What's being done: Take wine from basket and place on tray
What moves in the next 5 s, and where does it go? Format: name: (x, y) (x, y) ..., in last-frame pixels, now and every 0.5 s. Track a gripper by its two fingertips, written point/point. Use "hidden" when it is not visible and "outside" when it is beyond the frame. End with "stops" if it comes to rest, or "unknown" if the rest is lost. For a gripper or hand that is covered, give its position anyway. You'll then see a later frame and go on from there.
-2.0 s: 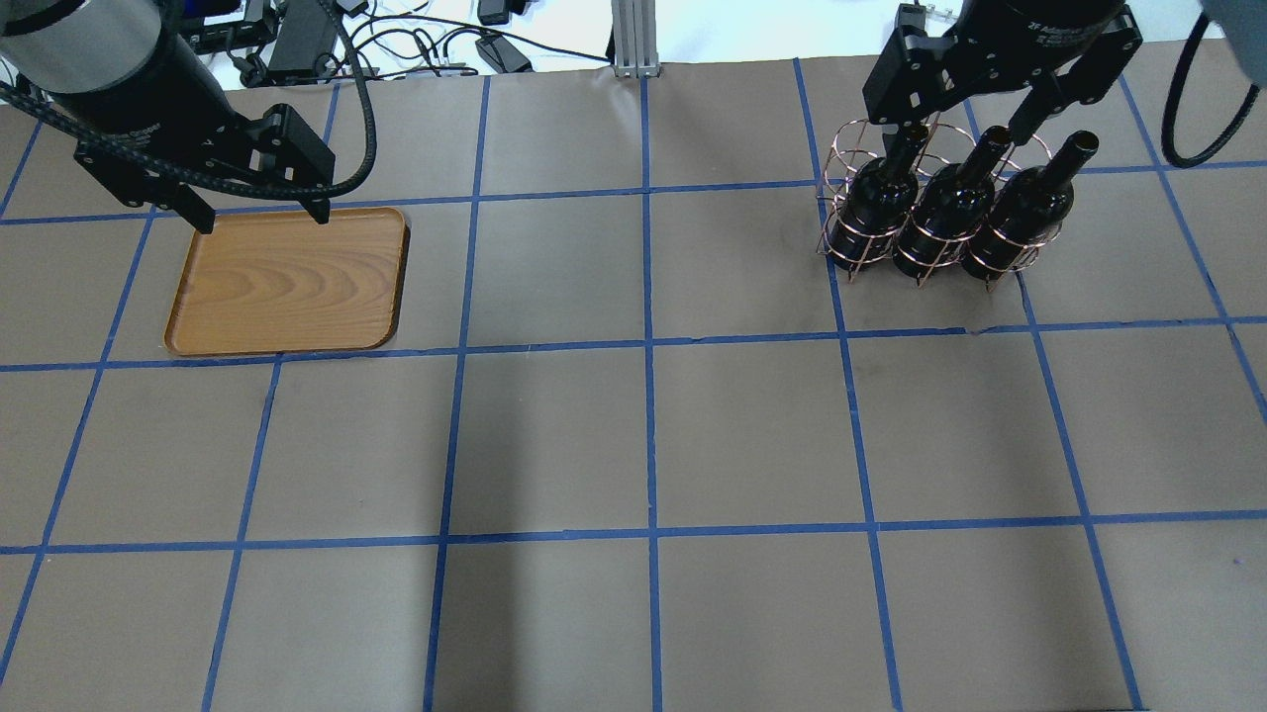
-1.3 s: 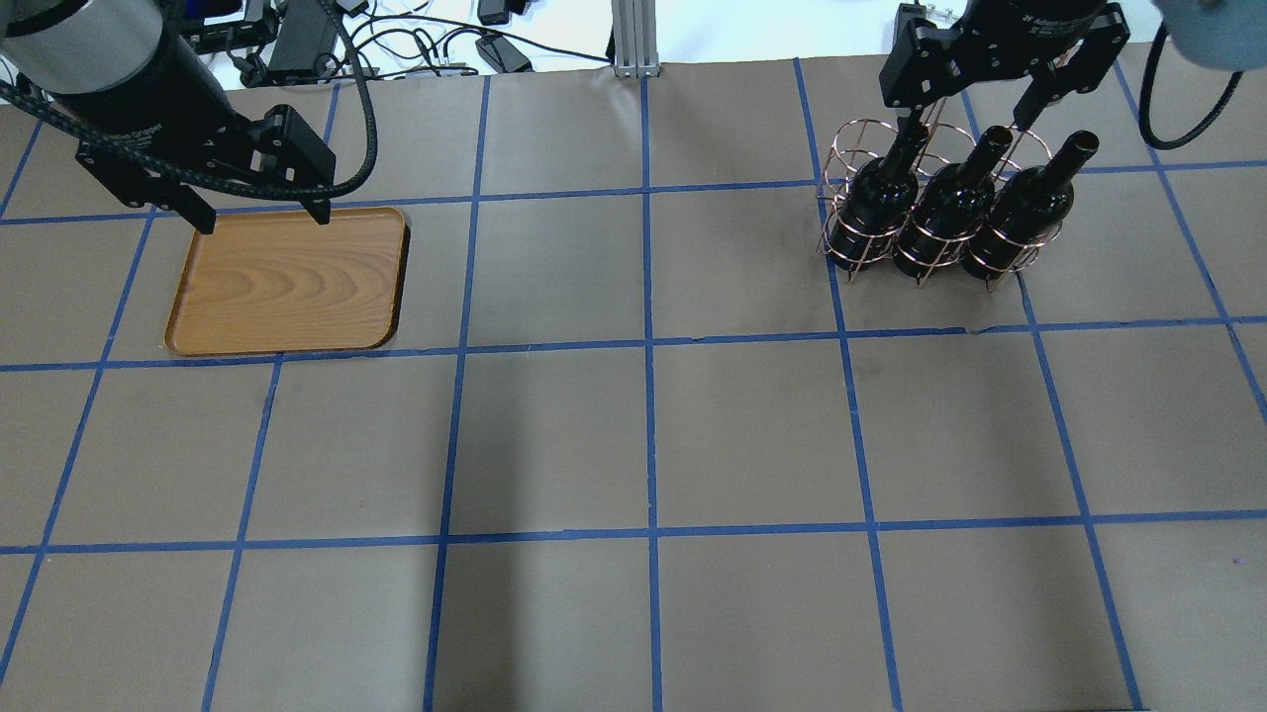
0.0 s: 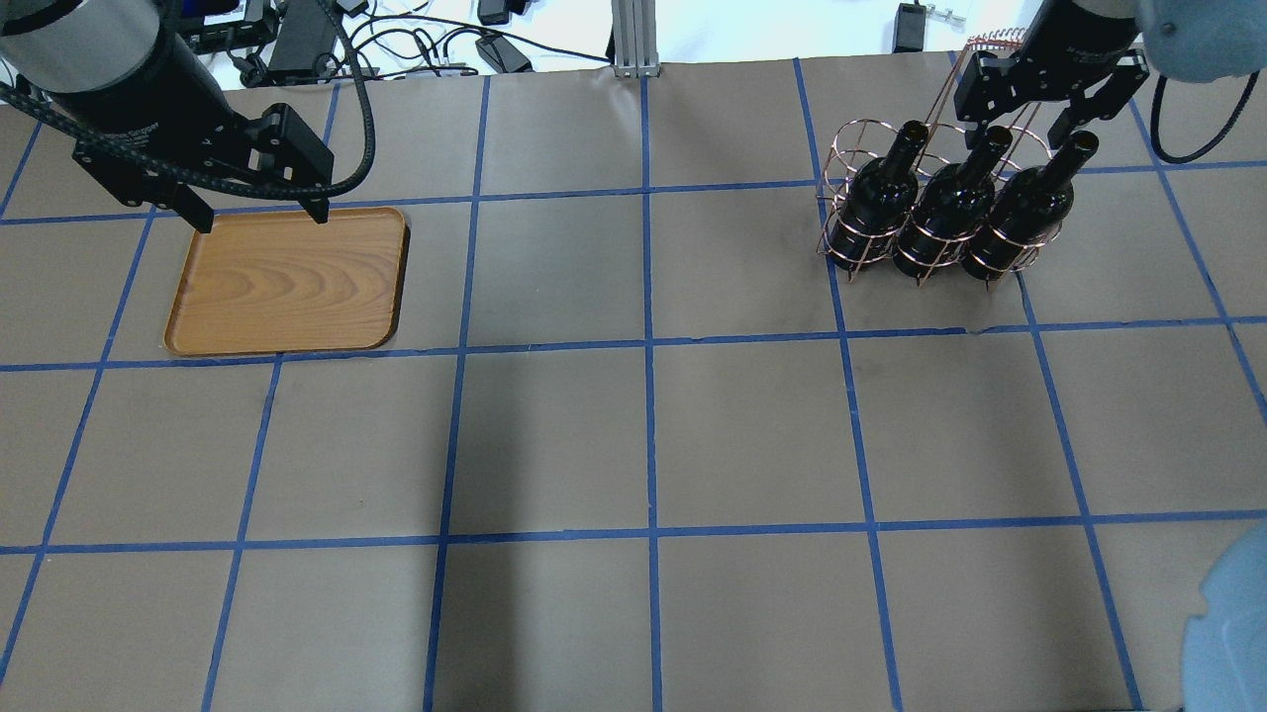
dark wine bottle: (950, 206) (950, 206) (950, 206) (961, 189) (978, 162) (925, 209) (807, 260) (672, 313) (587, 348) (576, 352) (576, 352)
robot's left gripper: (213, 224)/(320, 215) (213, 224)/(320, 215) (213, 223)/(320, 214) (213, 224)/(320, 214) (213, 224)/(320, 215) (210, 223)/(318, 214) (202, 223)/(310, 213) (194, 223)/(302, 213) (169, 222)/(277, 209) (170, 223)/(277, 210) (181, 226)/(288, 213)
robot's right gripper: (975, 138)/(1056, 138) (959, 144)/(1023, 147) (965, 152)/(1009, 154) (975, 151)/(1006, 152) (1029, 86)/(1066, 88) (1068, 100)/(1117, 101) (797, 186)/(839, 188) (607, 269)/(641, 274) (566, 303)/(598, 311) (554, 312)/(585, 320) (535, 269)/(623, 288)

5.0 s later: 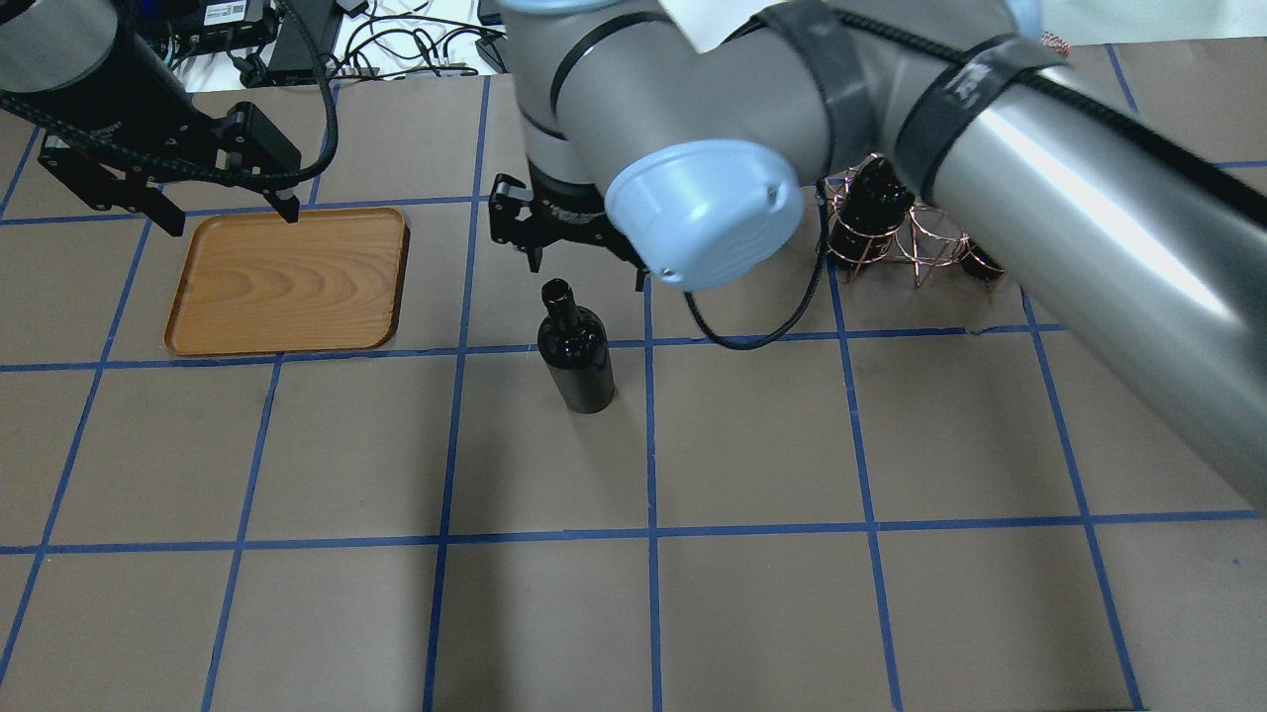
dark wine bottle: (576, 352) (576, 352) (576, 352) (576, 352) (566, 340) (463, 270) (315, 225) (256, 233) (250, 248) stops
robot's left gripper: (185, 226)/(292, 214) (312, 224)/(413, 211) (478, 275)/(570, 272) (515, 305)/(598, 304) (538, 297)/(570, 297) (420, 221)/(452, 220) (239, 158)/(270, 160) (171, 180)/(201, 180) (172, 194)/(201, 193) (163, 189)/(201, 188) (110, 162)/(198, 160)
robot's right gripper: (546, 262)/(638, 281) (841, 179)/(950, 173) (945, 159)/(1069, 143) (892, 145)/(1006, 133) (882, 169)/(994, 163) (882, 176)/(994, 173) (882, 189)/(993, 185) (894, 198)/(1006, 192) stops

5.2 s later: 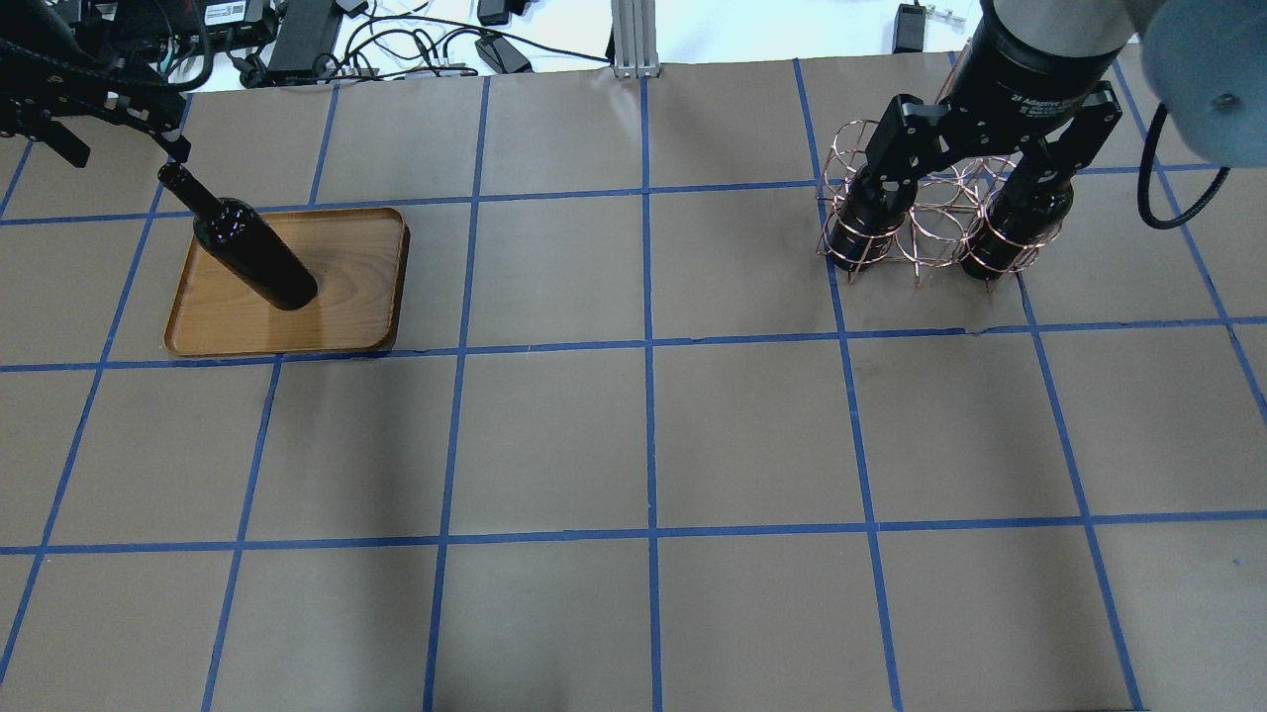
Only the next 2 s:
robot's left gripper: (86, 158)/(181, 154) (89, 158)/(197, 154) (176, 173)/(287, 170) (201, 203)/(311, 197) (232, 238)/(340, 233)

